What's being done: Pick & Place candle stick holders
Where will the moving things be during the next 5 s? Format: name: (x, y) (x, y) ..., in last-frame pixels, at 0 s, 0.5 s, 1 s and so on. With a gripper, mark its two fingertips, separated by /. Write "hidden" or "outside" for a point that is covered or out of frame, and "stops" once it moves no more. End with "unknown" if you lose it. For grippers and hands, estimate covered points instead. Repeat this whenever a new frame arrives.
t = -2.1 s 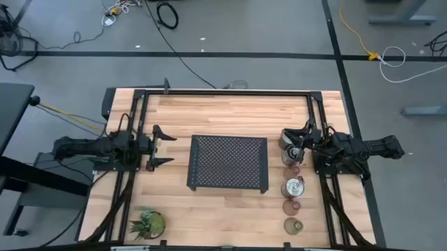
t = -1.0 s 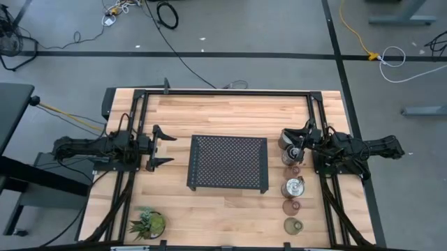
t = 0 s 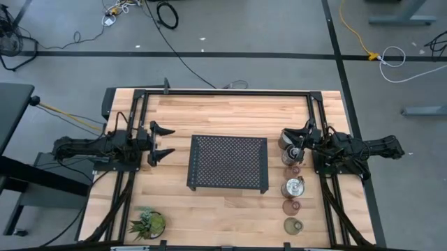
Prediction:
robot's left gripper: (175, 132)/(175, 149) (171, 123)/(174, 136) stops
robot's right gripper: (283, 132)/(284, 129) (289, 126)/(290, 124) (320, 110)/(319, 108) (318, 90)/(322, 85) (299, 103)/(314, 88) (293, 127)/(303, 110) (289, 120)/(300, 104) (297, 106)/(315, 95) (299, 109)/(317, 99) (301, 122)/(318, 113) (291, 135)/(306, 128)

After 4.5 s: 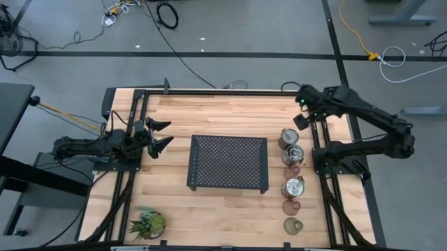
tin can with orange label: (288, 139) (288, 139) (288, 139) (287, 139) (286, 139) (286, 139) (287, 130) (273, 134) (259, 137) (249, 141) (241, 143)
robot's right gripper: (301, 122)/(318, 113) (291, 135)/(306, 128) (284, 134)/(299, 129) (283, 136)/(298, 131) (280, 142)/(294, 135) (281, 142)/(293, 136) (282, 132)/(294, 124) (278, 123)/(289, 113) (257, 144)/(266, 130) (249, 144)/(258, 130) (227, 144)/(233, 129)

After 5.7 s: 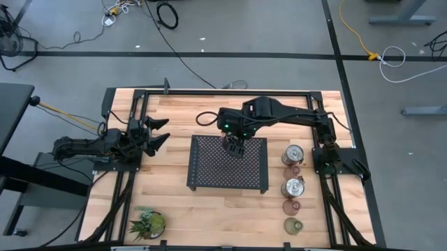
tin can with orange label: (231, 144) (218, 144) (211, 144) stops
robot's right gripper: (231, 147)/(237, 131) (215, 150)/(221, 135) (212, 149)/(217, 134) (211, 148)/(217, 131) (208, 148)/(214, 131) stops

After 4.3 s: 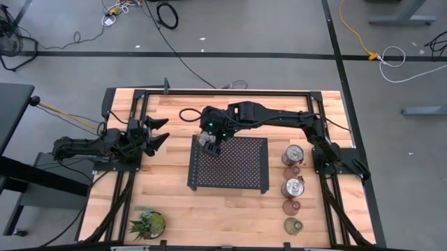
robot's right gripper: (206, 147)/(213, 130) (206, 148)/(212, 130) (209, 136)/(217, 118) (245, 113)/(257, 96) (299, 140)/(313, 130) (299, 161)/(311, 151) (294, 160)/(305, 150) (291, 158)/(303, 146) (289, 158)/(300, 146) (289, 161)/(300, 149) (286, 160)/(296, 148)

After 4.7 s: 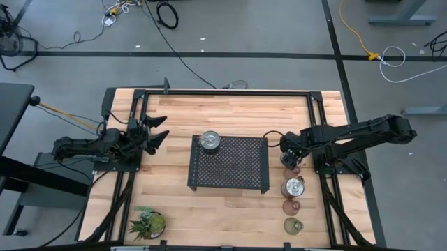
silver tin can: (291, 155) (291, 149) (291, 142) (291, 135) (259, 142) (246, 142) (238, 142) (236, 143) (236, 144) (233, 145) (232, 145)
robot's right gripper: (286, 161)/(297, 149) (287, 159)/(296, 149) (290, 145)/(301, 134) (289, 139)/(298, 127) (258, 149)/(263, 133) (240, 148)/(246, 132) (236, 145)/(242, 130) (234, 145)/(240, 130) (233, 148)/(239, 131) (231, 148)/(236, 131) (232, 144)/(237, 127)

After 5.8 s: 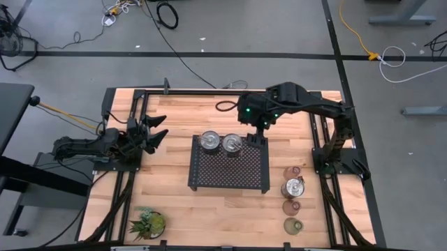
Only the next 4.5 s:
pink glass candlestick holder: (291, 173) (291, 173) (291, 173) (291, 173) (292, 173) (293, 174) (293, 172) (293, 157) (283, 148) (276, 159)
robot's left gripper: (166, 116)/(168, 129) (167, 117)/(167, 129) (167, 119)/(164, 129) (167, 119)/(164, 129) (167, 119)/(164, 129) (167, 118)/(164, 128) (166, 116)/(163, 124) (172, 113)/(170, 125) (215, 127)/(214, 146) (255, 143)/(254, 163)
robot's right gripper: (248, 141)/(251, 124) (270, 147)/(276, 131) (295, 158)/(301, 148) (300, 167)/(306, 159) (296, 172)/(302, 164) (298, 173)/(301, 168) (298, 169)/(299, 168) (299, 155)/(299, 155) (297, 139)/(297, 139) (284, 159)/(284, 159)

